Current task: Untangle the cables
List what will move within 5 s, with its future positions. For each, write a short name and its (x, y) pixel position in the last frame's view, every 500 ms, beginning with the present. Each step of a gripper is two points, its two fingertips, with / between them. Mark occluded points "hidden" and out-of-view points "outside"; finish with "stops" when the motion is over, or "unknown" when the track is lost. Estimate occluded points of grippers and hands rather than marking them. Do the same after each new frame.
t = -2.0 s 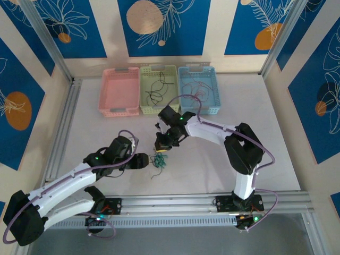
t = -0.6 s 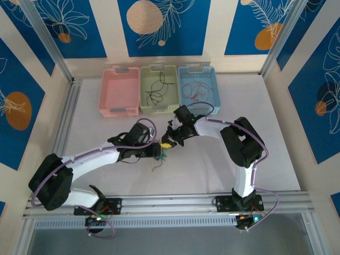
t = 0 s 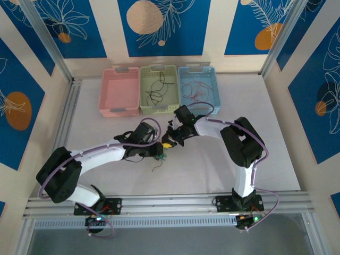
black cable: (159, 156) (158, 156) (166, 148) (174, 139) (182, 130) (178, 131) (175, 131) (173, 130) (172, 129) (168, 129) (153, 134)
coiled black cable: (157, 156) (156, 155) hidden hidden hidden hidden (122, 155) stops
green cable: (161, 155) (161, 154) (151, 154) (142, 154) (132, 154) (136, 155) (140, 156) stops
bundled green cable: (163, 156) (162, 155) (153, 156) (143, 157) (134, 158) (139, 162) (143, 165) stops
robot's left gripper: (157, 151)/(162, 151) (159, 151)/(160, 151) (146, 152)/(146, 152) (124, 153)/(124, 153) (129, 153)/(129, 153) (136, 152)/(137, 152) (146, 140)/(157, 141) (163, 127)/(173, 133) (170, 127)/(178, 132) (171, 139)/(173, 139) (167, 138)/(167, 138)
robot's right gripper: (162, 145)/(162, 145) (162, 145)/(163, 145) (182, 133)/(182, 134) (201, 130)/(201, 130) (193, 128)/(193, 128) (185, 118)/(185, 118) (180, 121)/(181, 121) (177, 118)/(177, 118) (175, 119)/(176, 119) (177, 118)/(177, 118) (183, 117)/(187, 120)

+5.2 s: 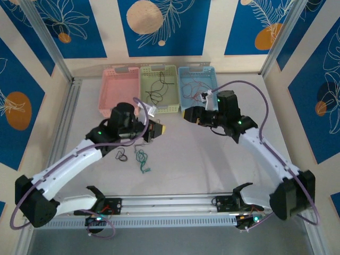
black cable: (148, 136) (153, 138) (159, 140) (162, 140) (158, 134) (153, 134) (150, 135) (149, 135) (148, 137) (148, 138) (147, 139)
robot's left gripper: (165, 128)/(165, 128) (159, 127)/(159, 127) (158, 133)/(159, 134) (158, 136)/(158, 136) (158, 136)/(158, 137) (159, 136)/(159, 137) (156, 134)/(156, 135) (151, 131)/(152, 132) (141, 126)/(142, 127) (138, 125)/(138, 125) (144, 121)/(145, 122)
robot's right gripper: (182, 115)/(188, 116) (169, 120)/(173, 111) (161, 130)/(163, 119) (157, 135)/(157, 124) (151, 133)/(152, 123) (149, 129)/(149, 127) (148, 132)/(148, 130) (150, 134)/(151, 132) (153, 139)/(154, 135) (155, 139)/(157, 133) (157, 142)/(159, 133)

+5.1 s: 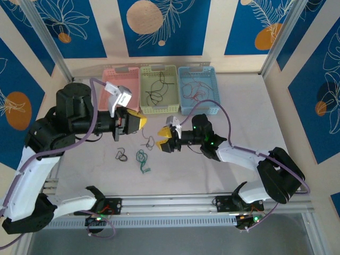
black cable: (147, 140) (142, 140) (137, 131) (137, 127) (137, 126) (134, 124) (134, 122) (134, 121) (134, 121) (136, 121) (139, 117)
robot's left gripper: (146, 120)/(146, 120) (145, 114)/(146, 114) (139, 102)/(139, 102) (139, 98)/(139, 98) (140, 97)/(140, 97) (140, 97)/(140, 97) (140, 97)/(140, 97) (141, 98)/(141, 98) (141, 98)/(141, 98) (123, 89)/(124, 89) (86, 91)/(87, 91)
robot's right gripper: (156, 143)/(158, 134) (152, 146)/(154, 136) (150, 144)/(152, 134) (142, 140)/(144, 129) (135, 140)/(137, 129) (133, 138)/(134, 129) (131, 136)/(132, 127) (130, 135)/(132, 126) (130, 129)/(130, 128) (143, 136)/(143, 135) (173, 130)/(173, 130)

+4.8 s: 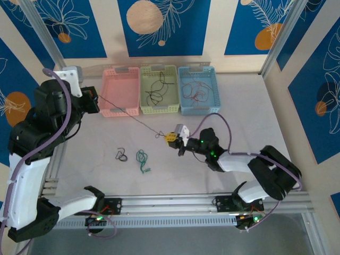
black cable: (137, 121) (142, 110) (144, 111) (153, 108) (160, 101) (162, 98) stops
green cable: (141, 156) (141, 156) (141, 156) (141, 156) (141, 156) (141, 156) (141, 156) (141, 156) (141, 156) (141, 156) (147, 142)
robot's left gripper: (92, 88)/(93, 88) (84, 93)/(85, 93) (83, 95)/(84, 95) (124, 97)/(125, 97) (163, 85)/(163, 85) (166, 86)/(167, 86) (156, 86)/(165, 84) (131, 109)/(142, 109) (118, 147)/(129, 143) stops
robot's right gripper: (165, 137)/(165, 137) (185, 120)/(186, 120) (195, 116)/(195, 116) (185, 103)/(185, 103) (174, 84)/(174, 84) (170, 82)/(171, 82) (170, 79)/(177, 78) (157, 114)/(164, 112) (144, 146)/(150, 144) (141, 151)/(144, 151) (146, 145)/(146, 145)

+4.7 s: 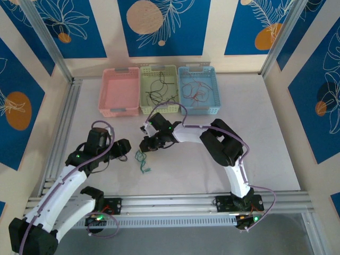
green cable: (140, 156) (151, 135) (150, 138) (150, 138) (151, 137) (151, 136) (149, 134) (150, 131) (153, 129) stops
robot's left gripper: (117, 149)/(128, 145) (126, 144)/(134, 140) (141, 132)/(144, 130) (150, 136)/(151, 134) (149, 138)/(151, 136) (149, 141)/(149, 141) (139, 132)/(139, 132) (133, 133)/(133, 133) (132, 134)/(133, 134) (132, 136)/(132, 136) (135, 136)/(136, 136)
robot's right gripper: (141, 151)/(142, 151) (154, 131)/(154, 131) (154, 134)/(154, 133) (154, 135)/(154, 135) (155, 133)/(155, 133) (155, 133)/(155, 133) (159, 133)/(159, 133) (163, 137)/(163, 137) (168, 127)/(168, 127) (173, 120)/(173, 119) (173, 113)/(182, 108)

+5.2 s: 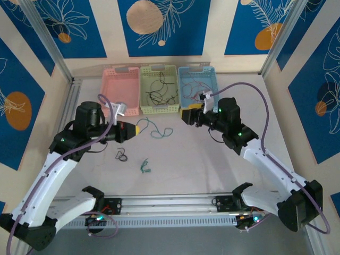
green cable: (155, 130) (158, 105) (158, 103) (158, 105) (155, 109) (145, 104) (132, 93) (123, 87) stops
robot's left gripper: (138, 129)/(139, 129) (141, 114)/(141, 114) (142, 113)/(142, 113) (142, 115)/(142, 115) (133, 122)/(133, 122) (123, 104)/(124, 104) (114, 85)/(114, 85) (115, 95)/(121, 87) (104, 110)/(111, 102) (107, 134)/(115, 128) (108, 137)/(116, 130)
robot's right gripper: (180, 111)/(188, 107) (173, 124)/(178, 118) (166, 112)/(169, 106) (166, 105)/(166, 105) (182, 102)/(182, 102) (169, 109)/(181, 102) (175, 118)/(186, 112) (174, 119)/(185, 114) (155, 147)/(162, 144) (140, 159)/(147, 160) (139, 161)/(145, 163)

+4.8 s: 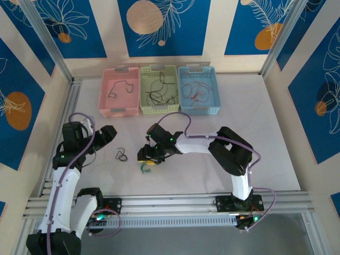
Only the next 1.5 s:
bundled green cable: (145, 167) (142, 158) (139, 148) (137, 143)
robot's left gripper: (108, 137)/(116, 130) (109, 137)/(117, 130) (110, 138)/(118, 132) (115, 133)/(121, 129)
robot's right gripper: (139, 161)/(146, 162) (140, 161)/(141, 161) (140, 157)/(140, 157) (140, 141)/(140, 141)

